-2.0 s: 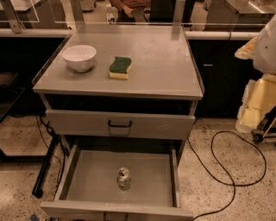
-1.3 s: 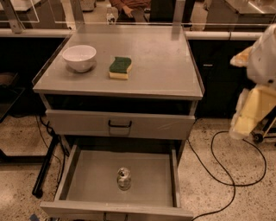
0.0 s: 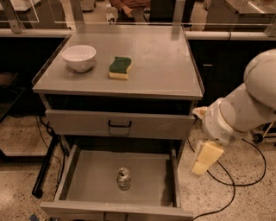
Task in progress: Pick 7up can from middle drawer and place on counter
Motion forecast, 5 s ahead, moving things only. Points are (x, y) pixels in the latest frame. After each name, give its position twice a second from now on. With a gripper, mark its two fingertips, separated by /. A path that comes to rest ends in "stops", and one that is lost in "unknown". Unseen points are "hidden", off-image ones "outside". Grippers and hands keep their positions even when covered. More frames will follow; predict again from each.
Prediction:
robot gripper with yellow fingers: (196, 173)/(194, 111) (182, 183)/(183, 125) (169, 193)/(172, 139) (159, 201)/(164, 149) (156, 204)/(161, 153) (151, 200)/(158, 153) (149, 198)/(157, 153) (145, 200)/(153, 157) (135, 201)/(144, 161) (132, 199)/(142, 161) (129, 197)/(140, 161)

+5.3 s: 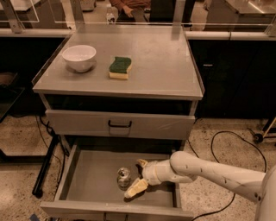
silver-green 7up can: (124, 179) (124, 179) (124, 179) (124, 179) (124, 179) (124, 178) (124, 177) (125, 176) (129, 172) (132, 166) (134, 161)
robot gripper with yellow fingers: (126, 196)/(138, 161) (124, 194)/(136, 160) (122, 195)/(133, 162) (121, 196)/(132, 163) (120, 192)/(129, 166) (119, 187)/(126, 169) (119, 185)/(126, 170) (121, 183)/(128, 168) (123, 180)/(131, 164) (127, 173)/(135, 157) (129, 168)/(137, 152)

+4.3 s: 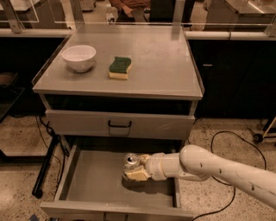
silver-green 7up can: (132, 167) (133, 163) (142, 150) (149, 140) (151, 137) (165, 115) (168, 109) (169, 102) (173, 85) (175, 72) (173, 64)
robot gripper with yellow fingers: (126, 174)/(134, 158) (128, 170)/(136, 154) (137, 158)/(145, 142) (144, 147)/(153, 131) (145, 144)/(154, 129) (158, 123)/(169, 105) (161, 117)/(172, 99) (162, 110)/(174, 92) (165, 94)/(178, 75) (167, 81)/(180, 61) (166, 73)/(178, 54)

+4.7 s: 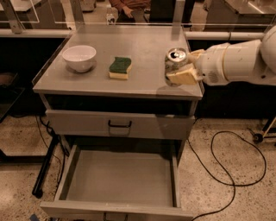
silver-green 7up can: (176, 67) (172, 63) (169, 58) (166, 56) (166, 58) (165, 59) (165, 60) stops
robot gripper with yellow fingers: (168, 76)/(181, 57) (165, 71)/(177, 53) (162, 65)/(173, 49) (160, 62)/(170, 47) (161, 64)/(171, 49) (160, 65)/(170, 50) (160, 66)/(169, 50) stops

